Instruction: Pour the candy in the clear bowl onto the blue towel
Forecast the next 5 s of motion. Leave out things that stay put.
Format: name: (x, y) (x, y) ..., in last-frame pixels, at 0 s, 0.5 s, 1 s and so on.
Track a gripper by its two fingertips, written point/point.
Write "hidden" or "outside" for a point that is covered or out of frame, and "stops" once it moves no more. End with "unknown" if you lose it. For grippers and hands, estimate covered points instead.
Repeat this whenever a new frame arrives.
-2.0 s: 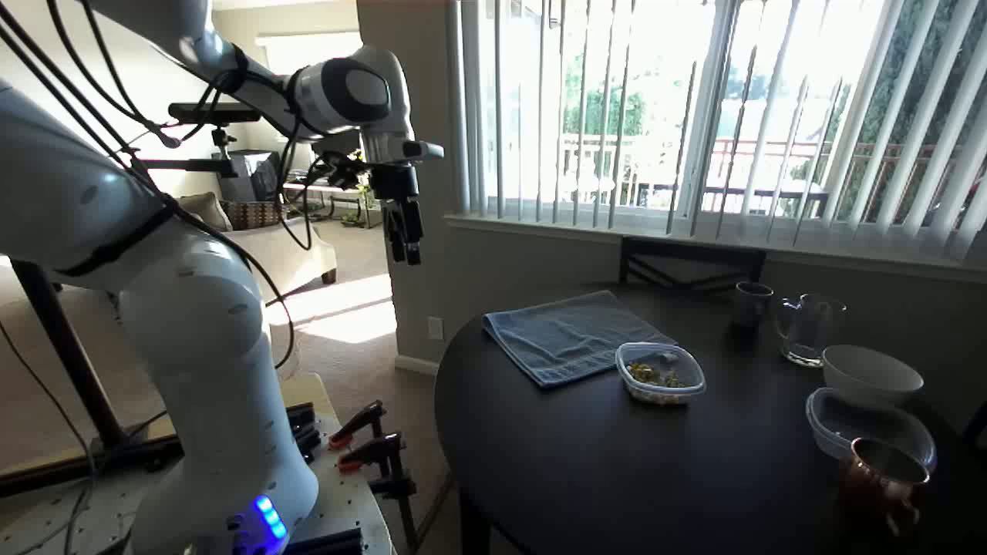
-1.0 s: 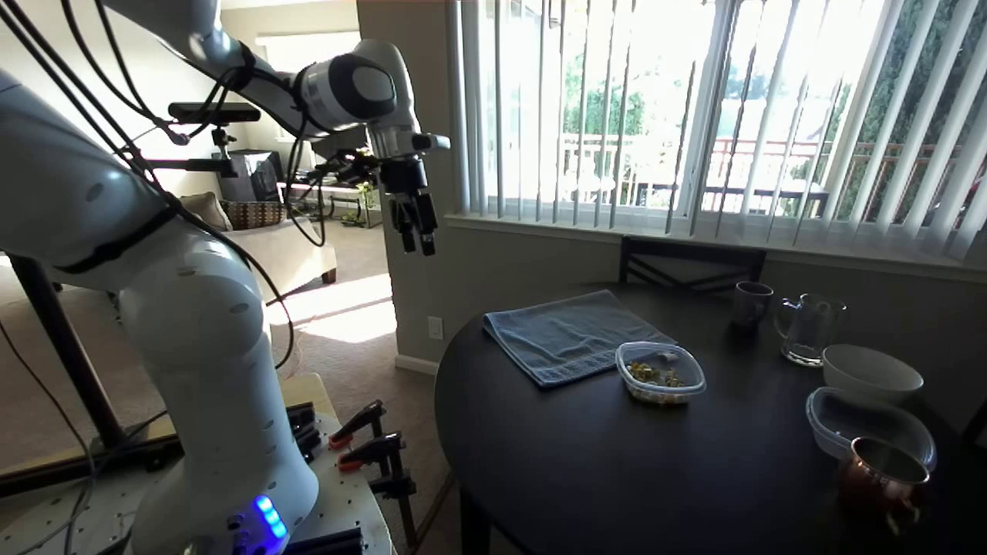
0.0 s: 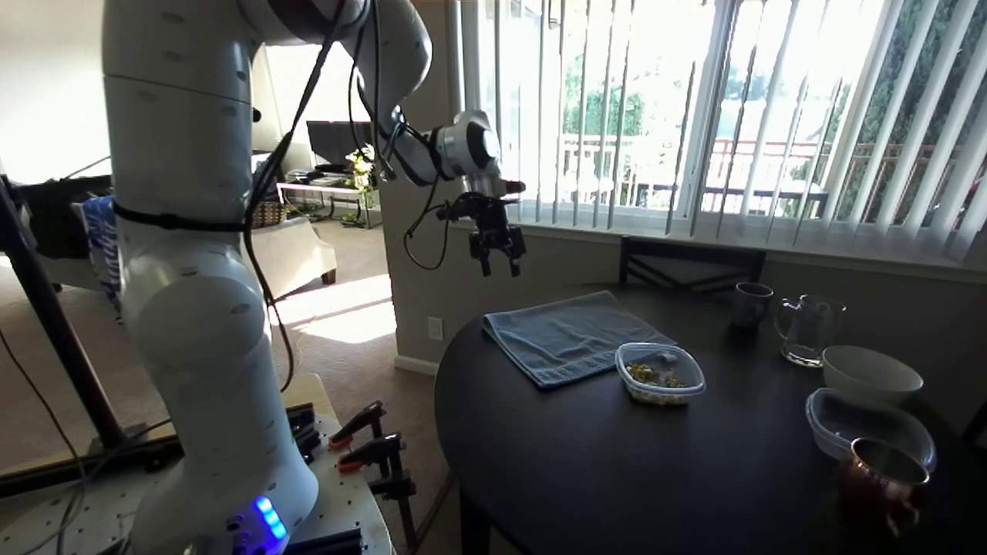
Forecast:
gripper: (515, 276)/(489, 276) (521, 283)/(502, 274) (520, 283)/(502, 274) (531, 280)/(513, 270) (572, 285)/(558, 273) (601, 315)/(595, 300) (596, 323)/(596, 308) (596, 322)/(596, 307) (596, 322)/(596, 307) (596, 322)/(596, 307) (616, 328)/(615, 313)

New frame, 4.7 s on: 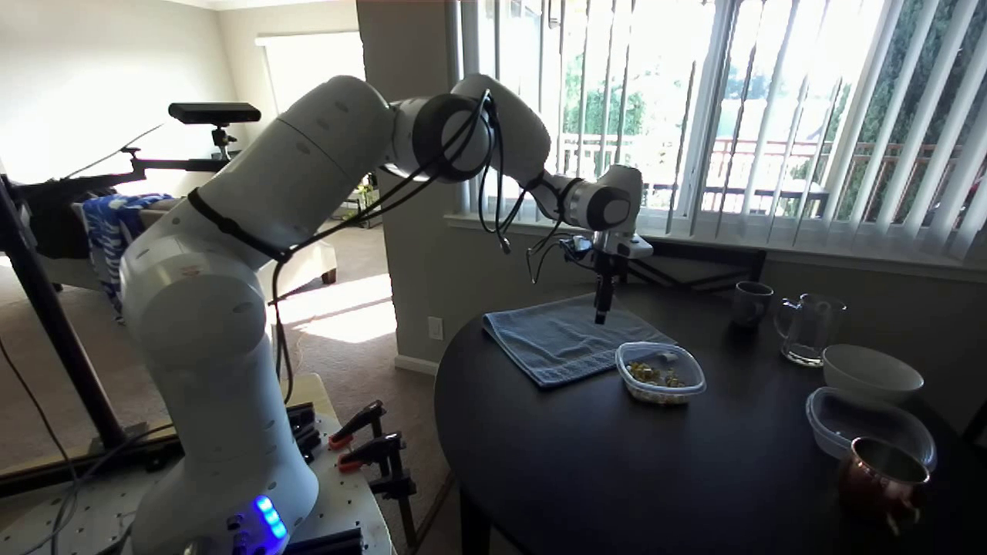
clear plastic bowl: (660, 373) (660, 373) (660, 373) (656, 373) (649, 374) (642, 375) (628, 340) (608, 311) (577, 299) (540, 288) (503, 276)
pile of gold-wrapped candy: (654, 379) (654, 379) (654, 379) (650, 380) (643, 381) (636, 382) (624, 350) (604, 322) (571, 309) (544, 320) (522, 346)
gripper: (599, 324)/(599, 309) (630, 331)/(629, 316) (638, 353)/(636, 338) (632, 357)/(631, 345) (633, 354)/(632, 349) (633, 354)/(632, 352) (629, 314)/(630, 312) (607, 284)/(608, 282) (582, 270)/(582, 267) (550, 264)/(550, 261) (514, 245)/(515, 243)

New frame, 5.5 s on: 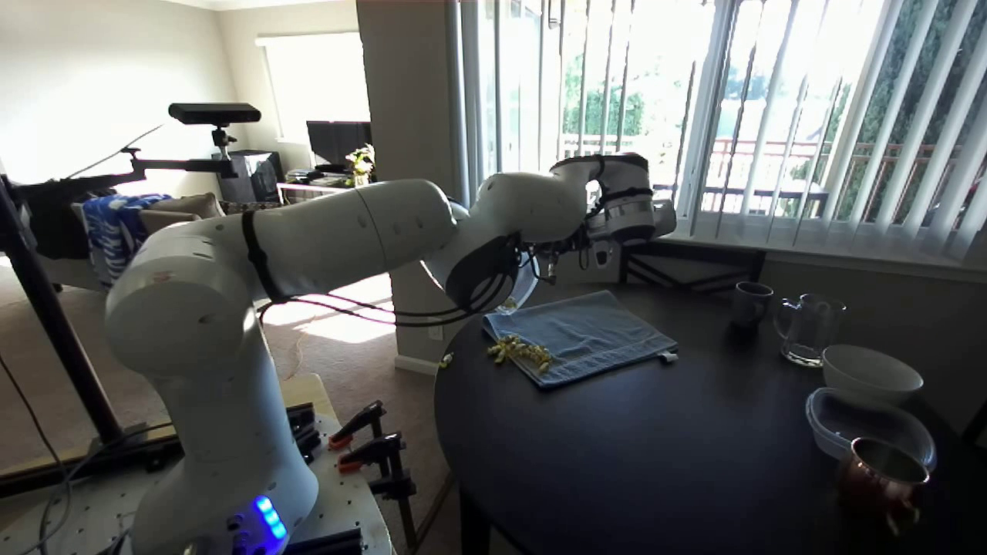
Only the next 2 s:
gripper: (521, 250)/(521, 248) (540, 248)/(540, 246) (550, 230)/(551, 227) (561, 225)/(563, 224) unknown

